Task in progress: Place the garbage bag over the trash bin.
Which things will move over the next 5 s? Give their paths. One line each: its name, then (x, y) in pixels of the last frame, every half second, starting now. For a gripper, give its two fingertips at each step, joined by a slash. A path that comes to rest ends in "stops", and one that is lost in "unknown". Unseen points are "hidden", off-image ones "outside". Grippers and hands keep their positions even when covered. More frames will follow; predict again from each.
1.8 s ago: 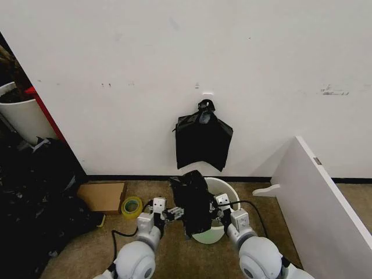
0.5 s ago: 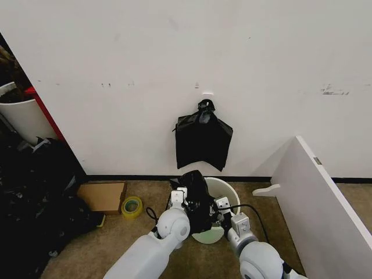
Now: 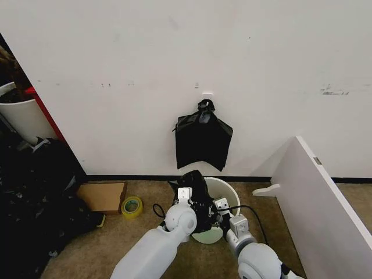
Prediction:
black garbage bag: (192, 203) (191, 203) (192, 204) (192, 204) (192, 198) (191, 195) (188, 194) (192, 198) (193, 204) (191, 209) (189, 209)
white trash bin: (211, 210) (211, 210) (210, 209) (207, 207) (195, 199) (186, 195) (184, 194) (190, 197) (196, 203) (198, 207) (197, 208)
robot's left gripper: (182, 200)/(200, 200) (183, 200)/(198, 200) (186, 201)/(192, 201) (181, 198)/(182, 198) (167, 190)/(167, 190) (161, 189)/(162, 189) (158, 187)/(159, 187) (167, 183)/(167, 183) (169, 185)/(170, 185) (171, 190)/(172, 191) (172, 190)/(172, 190)
robot's right gripper: (208, 197)/(208, 197) (209, 198)/(209, 198) (208, 198)/(208, 198) (211, 196)/(211, 196) (225, 192)/(225, 192) (233, 197)/(233, 197) (229, 194)/(220, 199) (219, 189)/(205, 208) (215, 192)/(205, 212) (206, 197)/(203, 215) (201, 203)/(200, 212)

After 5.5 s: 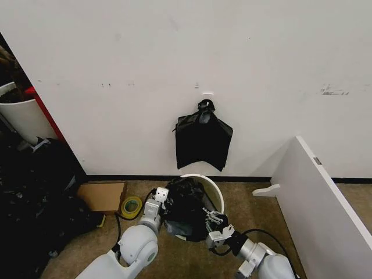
black garbage bag: (186, 209) (187, 209) (189, 205) (191, 197) (194, 189) (195, 185) (196, 187) (199, 189) (201, 191) (199, 191) (195, 190)
white trash bin: (194, 208) (186, 206) (186, 202) (189, 198) (192, 194) (193, 190) (194, 190) (197, 193) (199, 195) (198, 193) (195, 188)
robot's left gripper: (168, 189)/(169, 189) (165, 185)/(165, 185) (170, 186)/(170, 186) (168, 177)/(168, 177) (164, 177)/(165, 177) (165, 177)/(165, 177) (166, 180)/(167, 180) (170, 182)/(170, 182) (170, 182)/(170, 182) (170, 182)/(171, 182) (167, 180)/(167, 180)
robot's right gripper: (198, 206)/(198, 206) (206, 190)/(206, 190) (221, 183)/(221, 183) (230, 194)/(230, 194) (232, 193)/(228, 195) (260, 196)/(243, 196) (217, 229)/(200, 220) (204, 228)/(186, 219) (199, 226)/(190, 221) (196, 220)/(196, 219) (195, 239)/(195, 239)

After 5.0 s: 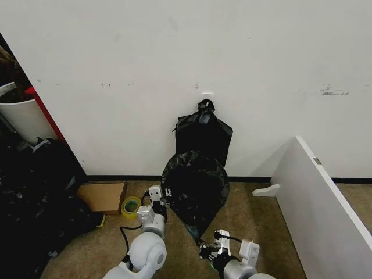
black garbage bag: (195, 190) (191, 184) (187, 182) (186, 182) (189, 184) (190, 185) (189, 185) (194, 188) (191, 188) (188, 187) (195, 193)
white trash bin: (195, 188) (191, 184) (188, 183) (187, 182) (189, 184) (190, 184) (189, 184) (194, 188) (191, 188) (189, 187) (195, 192)
robot's left gripper: (167, 180)/(167, 180) (164, 180)/(164, 180) (159, 177)/(159, 177) (159, 178)/(159, 178) (162, 179)/(162, 179) (162, 180)/(162, 180) (163, 180)/(163, 180) (166, 183)/(166, 183) (167, 185)/(167, 185) (159, 182)/(159, 181) (171, 183)/(171, 183)
robot's right gripper: (195, 239)/(195, 239) (205, 236)/(205, 236) (208, 234)/(203, 233) (219, 218)/(204, 214) (218, 215)/(204, 211) (213, 213)/(210, 212) (211, 213)/(211, 213) (223, 217)/(223, 217) (223, 219)/(221, 218) (244, 214)/(230, 210) (215, 204)/(210, 204)

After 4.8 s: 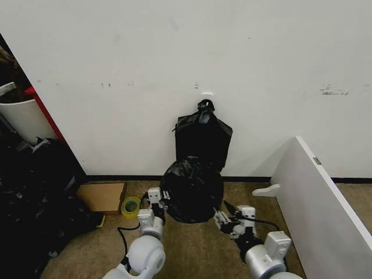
black garbage bag: (192, 191) (200, 196) (204, 201) (205, 202) (205, 202) (207, 203) (210, 204) (211, 204) (210, 203) (209, 203) (207, 202)
white trash bin: (192, 190) (199, 195) (203, 198) (204, 198) (204, 199) (207, 201) (210, 203) (210, 203) (209, 202) (209, 202) (206, 201)
robot's left gripper: (164, 182)/(165, 182) (175, 186)/(175, 186) (177, 189)/(177, 189) (178, 189)/(178, 189) (177, 188)/(177, 188) (179, 189)/(179, 189) (181, 192)/(182, 192) (181, 191)/(181, 191) (180, 191)/(180, 191) (182, 192)/(182, 192) (179, 190)/(179, 190)
robot's right gripper: (225, 203)/(214, 202) (209, 201)/(209, 201) (202, 198)/(202, 198) (207, 194)/(207, 194) (213, 194)/(213, 194) (192, 197)/(192, 197) (195, 185)/(195, 185) (209, 192)/(209, 192) (205, 192)/(205, 192) (195, 188)/(195, 188) (202, 191)/(201, 191)

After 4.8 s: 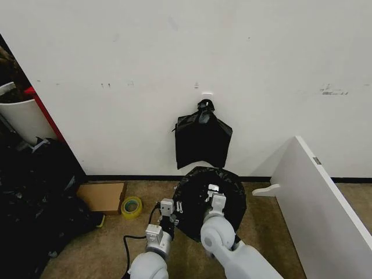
black garbage bag: (209, 203) (207, 203) (208, 204) (204, 202) (193, 193) (195, 196) (193, 197) (189, 196) (186, 195) stops
white trash bin: (209, 202) (208, 202) (210, 204) (206, 201) (196, 193) (198, 196) (197, 197) (194, 197) stops
robot's left gripper: (180, 190)/(180, 190) (178, 190)/(178, 190) (181, 191)/(181, 191) (178, 189)/(178, 189) (169, 184)/(169, 184) (173, 190)/(173, 190) (168, 197)/(168, 197) (163, 196)/(164, 195) (166, 197)/(166, 197) stops
robot's right gripper: (207, 189)/(207, 189) (203, 186)/(203, 186) (205, 184)/(205, 184) (214, 188)/(214, 188) (207, 192)/(205, 192) (227, 187)/(214, 187) (235, 191)/(216, 192) (225, 214)/(209, 220) (215, 220)/(201, 229) (214, 221)/(203, 228) (210, 224)/(206, 226)

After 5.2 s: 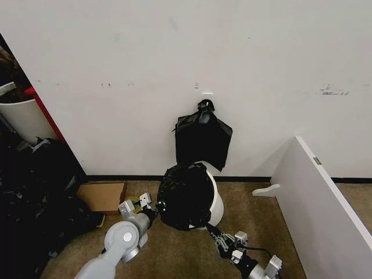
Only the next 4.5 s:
black garbage bag: (186, 196) (186, 196) (187, 197) (188, 197) (187, 198) (182, 195) (178, 192) (178, 190) (182, 189) (186, 187)
white trash bin: (192, 196) (192, 196) (193, 196) (193, 197) (193, 197) (187, 194) (182, 191) (182, 189) (186, 188) (189, 187)
robot's left gripper: (167, 199)/(167, 199) (167, 198)/(167, 198) (168, 199)/(168, 199) (169, 199)/(169, 199) (168, 199)/(169, 199) (167, 197)/(167, 197) (158, 192)/(158, 192) (157, 180)/(157, 180) (158, 177)/(158, 177) (161, 176)/(161, 176)
robot's right gripper: (209, 225)/(208, 226) (209, 228)/(208, 230) (213, 223)/(205, 229) (210, 223)/(205, 226) (207, 228)/(207, 228) (218, 226)/(217, 226) (226, 222)/(223, 222) (234, 202)/(219, 204) (222, 203)/(202, 206) (218, 203)/(200, 205)

